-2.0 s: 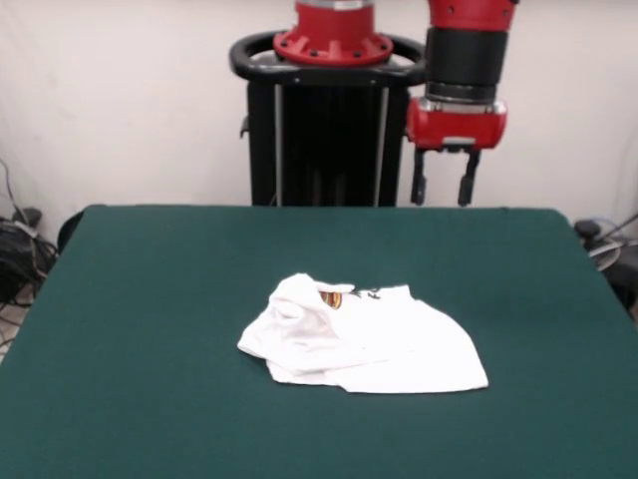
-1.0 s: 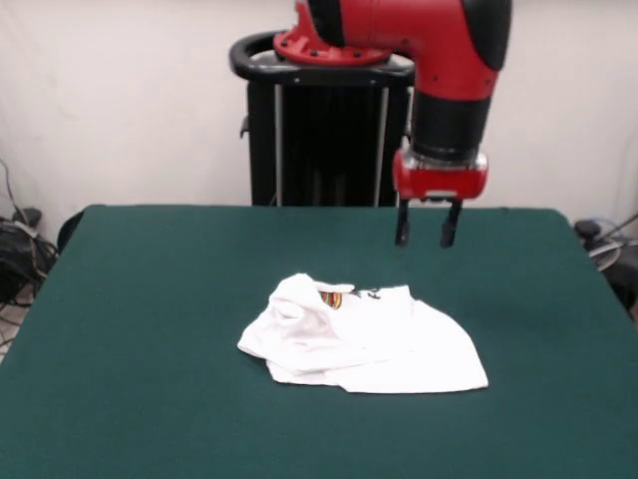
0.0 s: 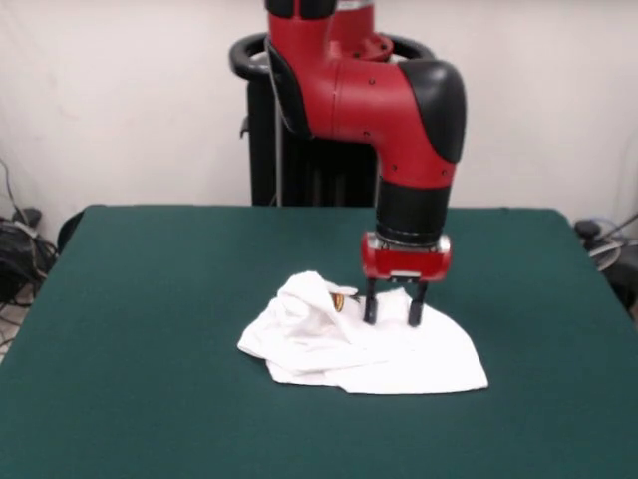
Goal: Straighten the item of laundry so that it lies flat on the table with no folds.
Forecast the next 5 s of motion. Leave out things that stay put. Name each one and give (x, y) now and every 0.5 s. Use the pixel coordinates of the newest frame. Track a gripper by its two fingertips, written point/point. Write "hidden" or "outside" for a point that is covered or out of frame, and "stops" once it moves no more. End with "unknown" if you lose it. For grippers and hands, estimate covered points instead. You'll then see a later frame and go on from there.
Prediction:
white printed shirt: (364, 340) (366, 340) (373, 329) (394, 289) (397, 241) (363, 192) (346, 131) (310, 167) (277, 242) (312, 222) (357, 180)
gripper: (411, 323)/(380, 322) (407, 326)/(392, 326) (405, 318)/(405, 318) (453, 219)/(453, 219) (451, 143)/(451, 143) (369, 76)/(369, 76) outside (287, 60)/(287, 60) (282, 204)/(282, 204) (345, 171)/(345, 171) (400, 100)/(400, 100)

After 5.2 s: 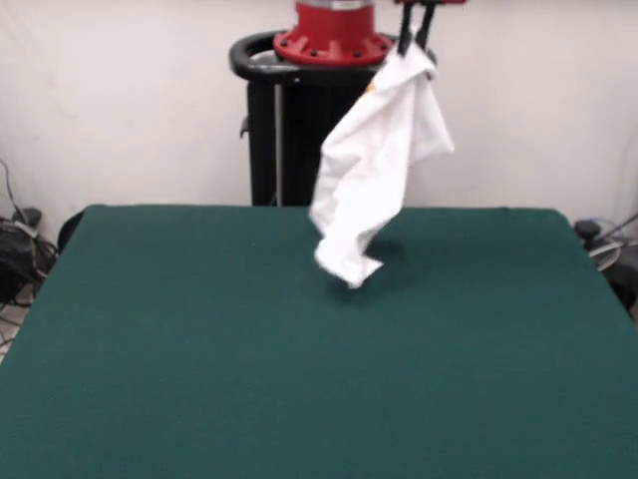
white printed shirt: (378, 158) (442, 102) (417, 114) (432, 136) (426, 142) (423, 122) (419, 94) (416, 124) (407, 164) (408, 173) (403, 187)
gripper: (415, 55)/(415, 55) outside outside (444, 41)/(444, 41) (433, 51)/(433, 51) (443, 10)/(443, 10) outside (444, 25)/(444, 25) (431, 83)/(431, 83) (428, 89)/(428, 89) (417, 123)/(417, 123)

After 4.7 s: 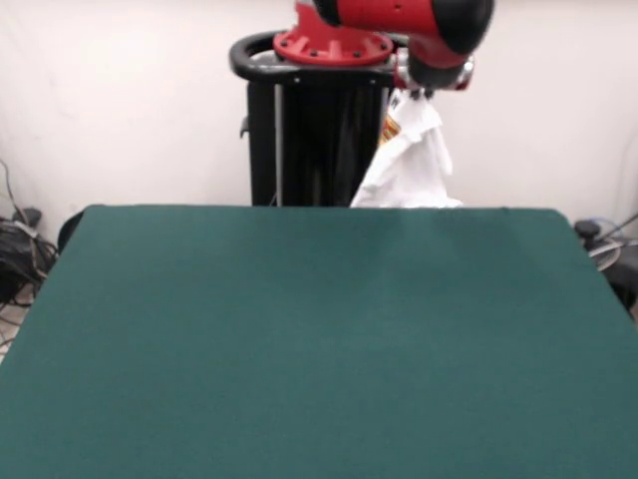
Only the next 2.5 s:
white printed shirt: (407, 176) (401, 195) (399, 203) (396, 210) (386, 218) (377, 226)
gripper: (424, 94)/(424, 94) (412, 144)/(412, 144) (404, 186)/(404, 186) (404, 202)/(404, 202) (402, 224)/(402, 224) (396, 257)/(396, 257)

